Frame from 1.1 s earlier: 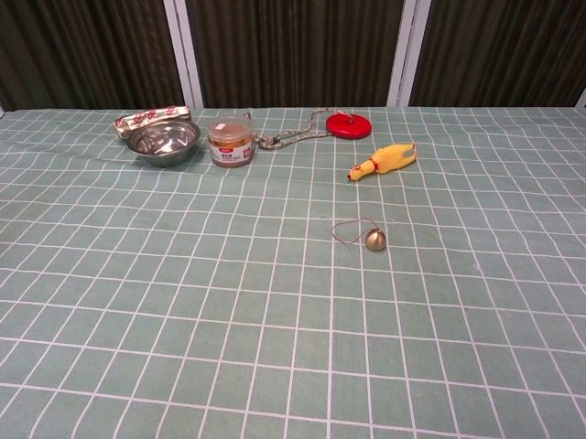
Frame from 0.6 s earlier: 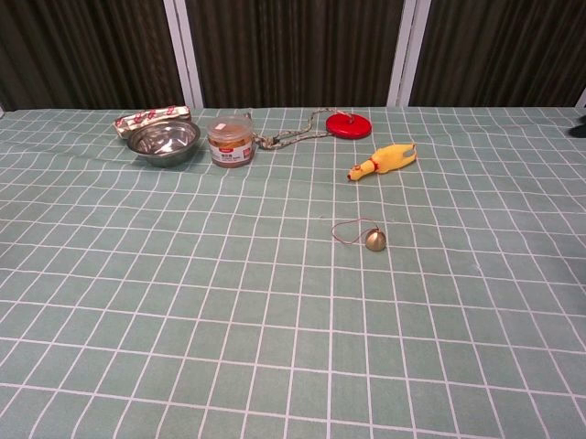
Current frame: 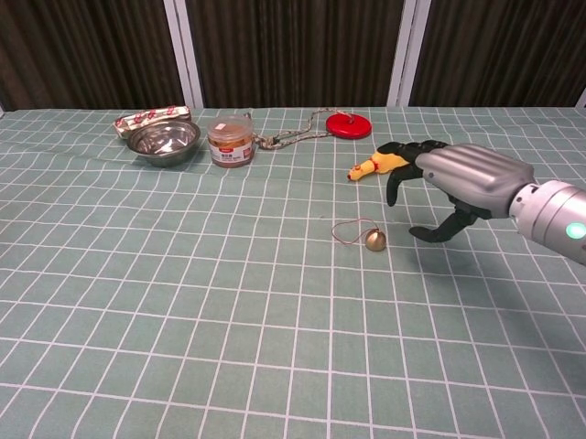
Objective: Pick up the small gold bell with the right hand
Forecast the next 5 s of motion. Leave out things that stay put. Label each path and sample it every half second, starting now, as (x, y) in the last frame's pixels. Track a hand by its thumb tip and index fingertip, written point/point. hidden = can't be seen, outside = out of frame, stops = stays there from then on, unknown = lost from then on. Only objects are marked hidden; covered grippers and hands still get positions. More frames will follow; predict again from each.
small gold bell with string loop: (375, 240) (375, 240) (375, 240) (375, 240) (391, 229) (397, 218) (385, 219) (391, 231) (394, 261) (400, 277) (401, 278)
right robot hand: (410, 230)/(391, 204) (386, 235)/(378, 220) (380, 233)/(377, 227) (379, 230)/(376, 225) (391, 218)/(390, 212) (396, 207)/(396, 202) (390, 208)/(389, 202) (395, 221)/(394, 215) (398, 249)/(396, 244) (416, 252)/(398, 224) (436, 233)/(393, 173)

